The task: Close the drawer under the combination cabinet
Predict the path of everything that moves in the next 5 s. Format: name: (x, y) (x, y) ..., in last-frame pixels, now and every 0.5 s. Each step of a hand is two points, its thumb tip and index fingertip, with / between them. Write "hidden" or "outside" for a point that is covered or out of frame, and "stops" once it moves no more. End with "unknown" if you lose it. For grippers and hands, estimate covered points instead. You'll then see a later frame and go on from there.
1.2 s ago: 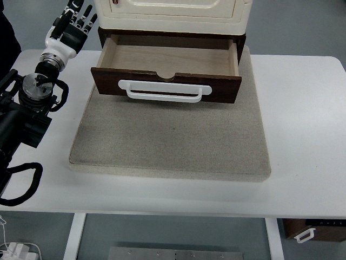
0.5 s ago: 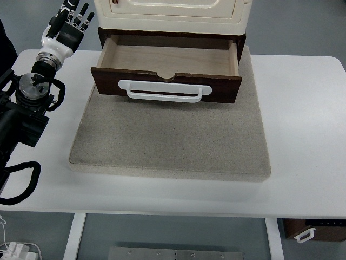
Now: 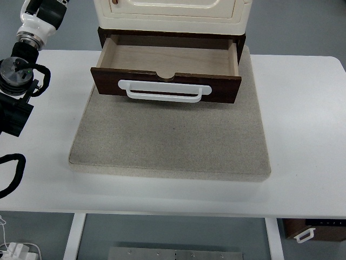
dark wooden drawer with white handle: (168, 69) (168, 69) (168, 69) (168, 69) (168, 69) (168, 69) (168, 69) (168, 66) (169, 60) (170, 55) (171, 52)
black and white robot hand: outside outside outside (179, 11)/(217, 1) (194, 153)/(244, 98) (166, 172)/(207, 133) (157, 163)/(191, 130) (158, 145)/(187, 113) (158, 128)/(182, 96) (157, 111)/(174, 78) (155, 104)/(169, 69)

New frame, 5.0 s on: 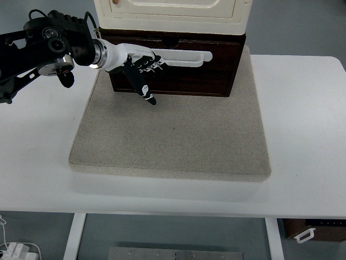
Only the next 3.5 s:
black and white robot hand: (155, 104)/(169, 69) (154, 101)/(168, 65) (168, 112)/(189, 75) (187, 127)/(215, 87) (216, 43)/(237, 2) outside outside outside

